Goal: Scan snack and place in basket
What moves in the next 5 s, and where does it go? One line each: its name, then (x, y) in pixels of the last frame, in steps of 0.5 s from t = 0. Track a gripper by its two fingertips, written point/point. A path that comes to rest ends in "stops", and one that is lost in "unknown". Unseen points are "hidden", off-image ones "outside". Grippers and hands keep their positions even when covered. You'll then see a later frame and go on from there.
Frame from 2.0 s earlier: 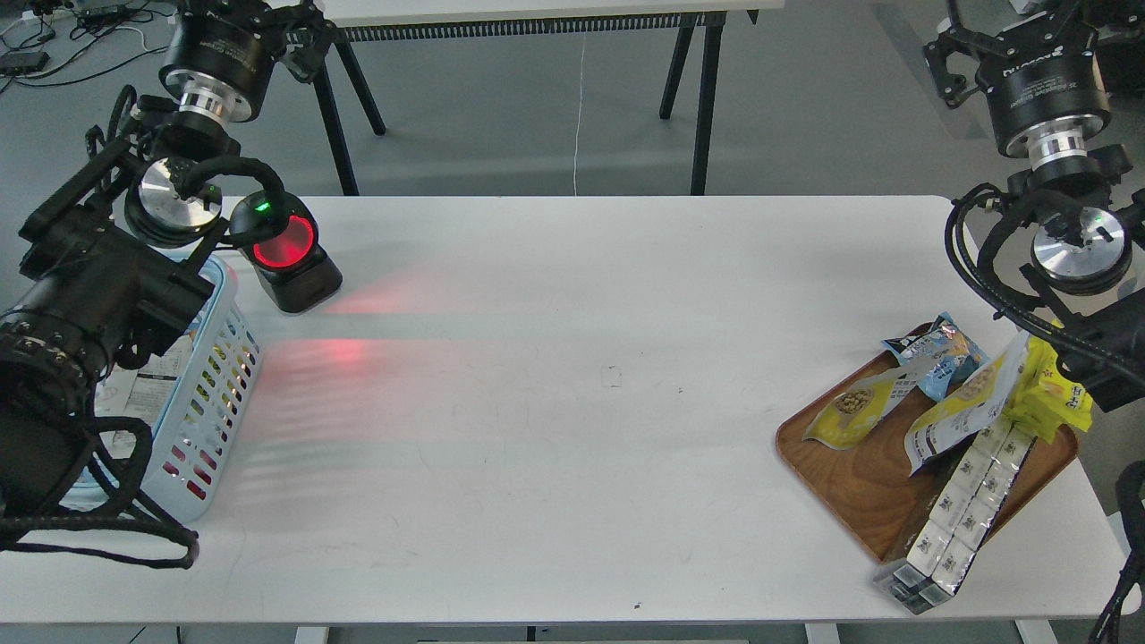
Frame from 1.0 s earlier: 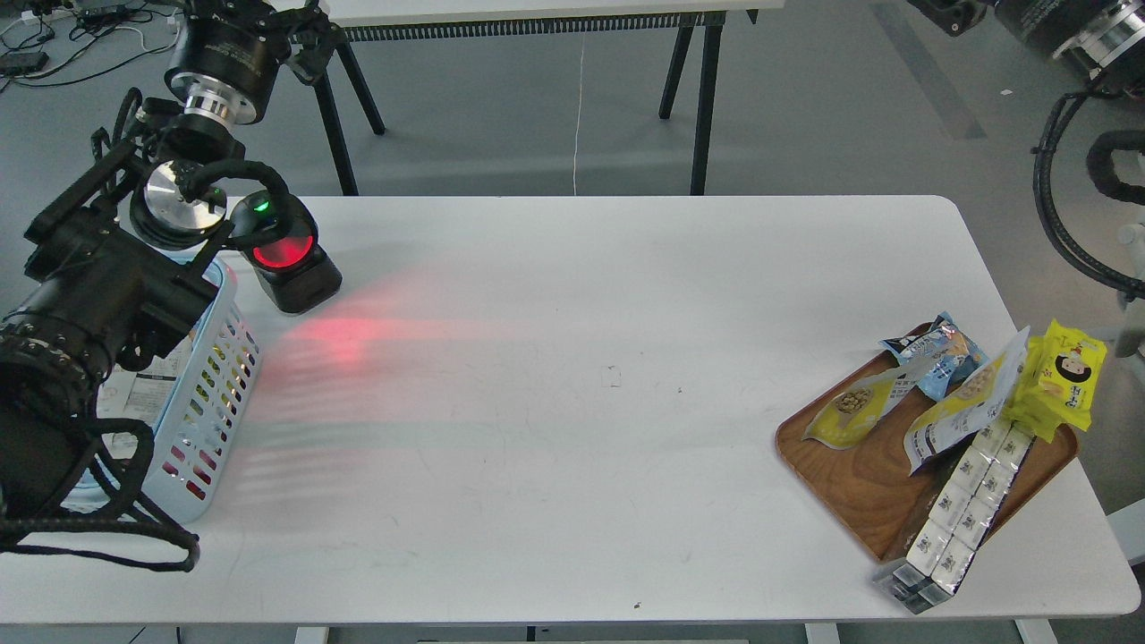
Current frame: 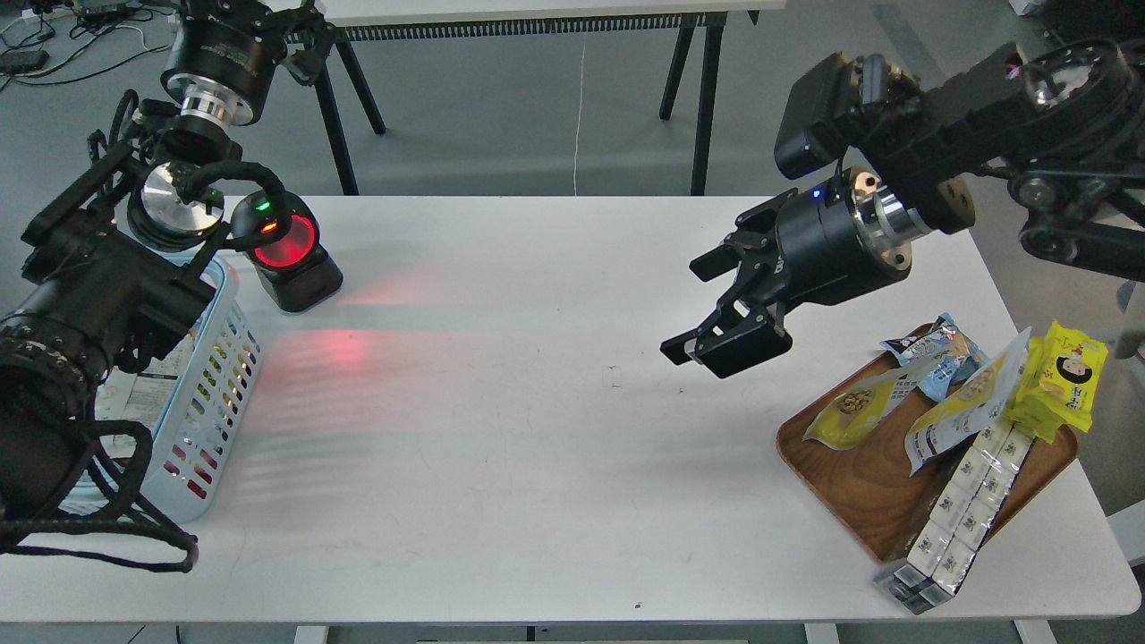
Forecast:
yellow and white snack pouch: (866, 402) (866, 402) (866, 402) (864, 404) (855, 401) (850, 388) (755, 314) (665, 299) (580, 328) (542, 346) (550, 362)
robot's right gripper: (671, 345)/(698, 268) (800, 418)/(797, 332) (870, 409)/(873, 336) (866, 388)/(867, 365) (866, 373)/(867, 371) (863, 357)/(863, 357) (790, 244)/(790, 243) (663, 276)/(663, 276) (592, 299)/(592, 298) (554, 316)/(554, 315) (549, 330)/(550, 327)

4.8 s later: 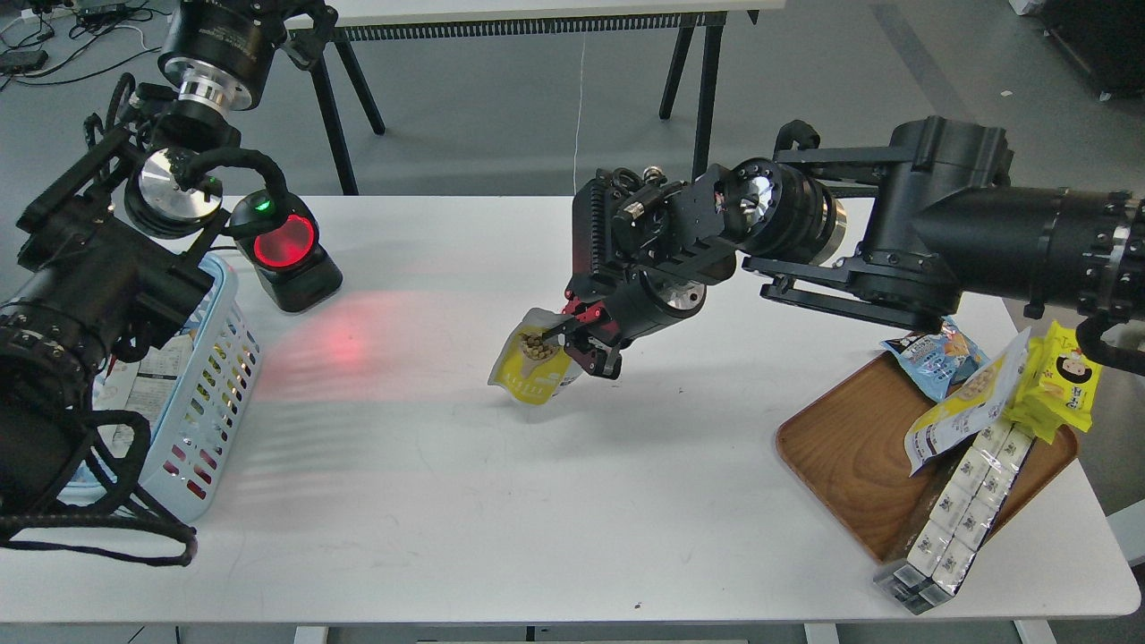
yellow and white snack pouch: (540, 358) (566, 370) (572, 372) stops
robot's left gripper: outside outside outside outside outside outside outside (633, 210)/(584, 150) (621, 342)/(588, 274) (586, 359)/(560, 307) (585, 359)/(571, 329)
robot's right gripper: (550, 329)/(550, 327) (549, 328)/(549, 324) (562, 319)/(565, 275) (644, 238)/(679, 169) (726, 37)/(768, 48) outside outside outside outside outside/(956, 2) outside

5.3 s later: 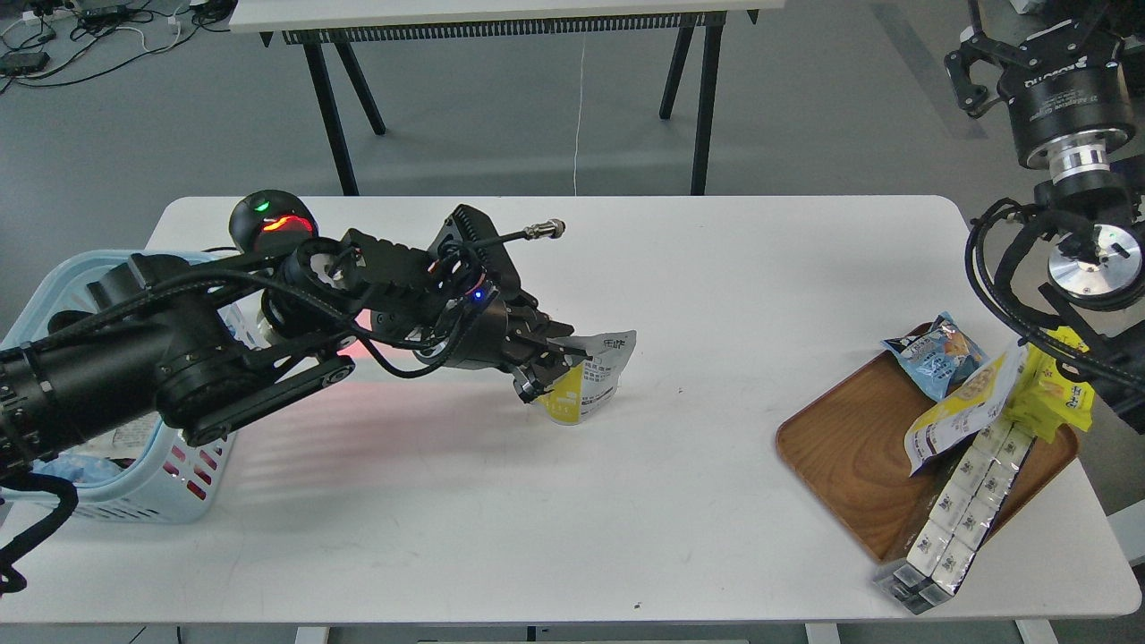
yellow and white snack pouch: (576, 372) (564, 354) (548, 336) (432, 297) (345, 267) (361, 282) (377, 289) (369, 259) (214, 201) (114, 255) (109, 283)
robot's left gripper: (575, 345)/(568, 331) (572, 338)/(572, 338) (540, 306)/(540, 306) (411, 267)/(411, 267) (331, 242)/(331, 242) (329, 249)/(329, 249) (359, 263)/(359, 263) (358, 223)/(357, 223) (186, 162)/(186, 162) (67, 226)/(66, 226) (32, 247)/(31, 246)

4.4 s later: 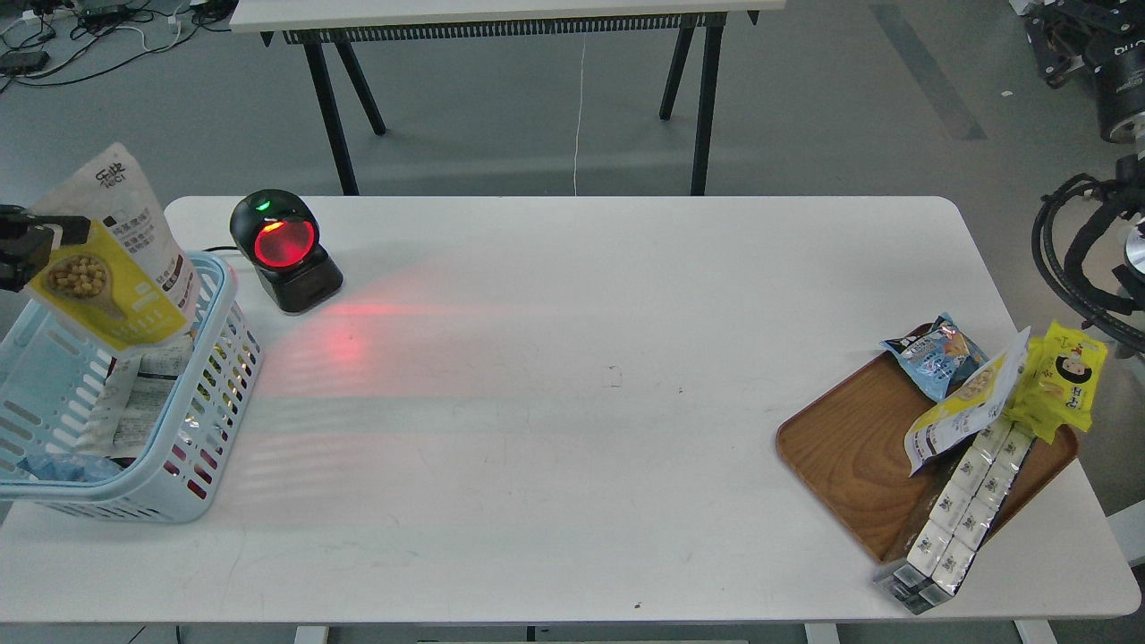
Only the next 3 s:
yellow and white snack pouch: (114, 252) (109, 280) (104, 309) (130, 357) (136, 367) stops
robot's left gripper: (72, 219)/(71, 219) (31, 245)/(30, 244) (50, 256)/(46, 255) (75, 266)/(24, 242) (152, 24)/(123, 64) outside outside

